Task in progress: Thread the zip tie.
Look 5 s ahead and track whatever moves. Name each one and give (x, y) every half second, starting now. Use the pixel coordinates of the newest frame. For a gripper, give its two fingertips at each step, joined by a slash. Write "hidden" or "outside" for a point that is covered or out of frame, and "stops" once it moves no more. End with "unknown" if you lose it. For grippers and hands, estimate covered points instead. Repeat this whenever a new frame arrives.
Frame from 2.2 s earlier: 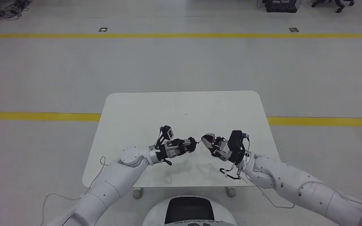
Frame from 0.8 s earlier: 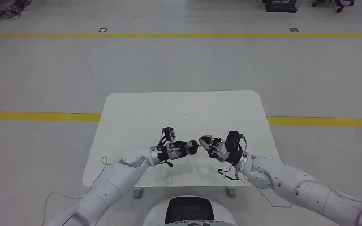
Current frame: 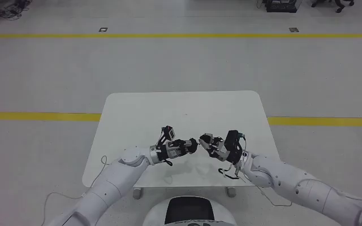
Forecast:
black zip tie: (195, 145) (193, 143) (192, 142) stops
black zip tie: (201, 139) (199, 138) (198, 137) (196, 135) stops
robot's left gripper: (197, 143)/(197, 143) (194, 141)/(194, 141) (195, 141)/(195, 140) (192, 139)/(192, 139) stops
robot's right gripper: (199, 139)/(200, 138) (202, 152)/(214, 128) (200, 154)/(213, 129) (200, 152)/(212, 132) (199, 152)/(212, 132) (198, 152)/(211, 133) (198, 152)/(211, 132) (197, 151)/(210, 133) (198, 152)/(211, 136) (199, 158)/(211, 140) (201, 154)/(213, 138)

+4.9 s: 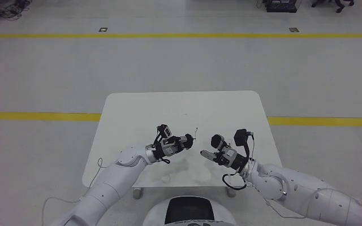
robot's right gripper: (201, 154)/(213, 138) (200, 154)/(212, 139) (199, 161)/(210, 145) (196, 165)/(207, 150) (193, 170)/(203, 154) (191, 174)/(201, 159) (189, 178)/(199, 164) (192, 173)/(200, 165) (197, 171)/(204, 165) (202, 167)/(206, 166) (214, 164)/(212, 169)

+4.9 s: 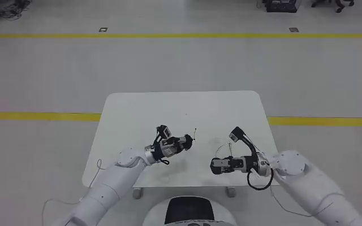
black zip tie: (189, 141) (189, 137) (191, 137) (192, 138) (193, 139) (195, 141) (195, 142) (196, 143) stops
robot's left gripper: (192, 139)/(191, 139) (190, 135)/(190, 135) (193, 135)/(193, 135) (195, 136)/(195, 136) (195, 137)/(195, 137) (198, 141)/(197, 141) (197, 140)/(196, 140) (198, 141)/(198, 141) stops
robot's right gripper: (214, 163)/(211, 167) (214, 165)/(211, 170) (220, 146)/(208, 159) (218, 144)/(207, 158) (218, 141)/(205, 156) (219, 139)/(204, 156) (221, 137)/(203, 155) (211, 141)/(201, 152) (208, 142)/(201, 150) (205, 146)/(203, 148) (205, 145)/(203, 147)

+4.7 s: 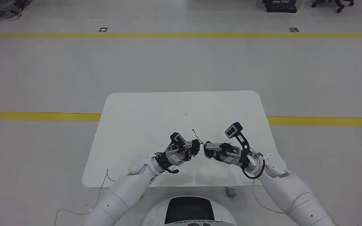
black zip tie: (198, 138) (199, 138) (200, 139) (201, 141) (203, 143) (204, 144) (204, 145) stops

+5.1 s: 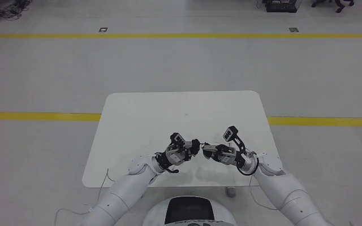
robot's right gripper: (202, 148)/(202, 148) (202, 148)/(202, 149) (202, 149)/(202, 149) (202, 149)/(202, 149) (202, 149)/(201, 150) (201, 150)/(201, 150) (201, 150)/(201, 150) (201, 150)/(201, 150) (210, 143)/(207, 150) (222, 133)/(211, 153) (234, 132)/(220, 147)

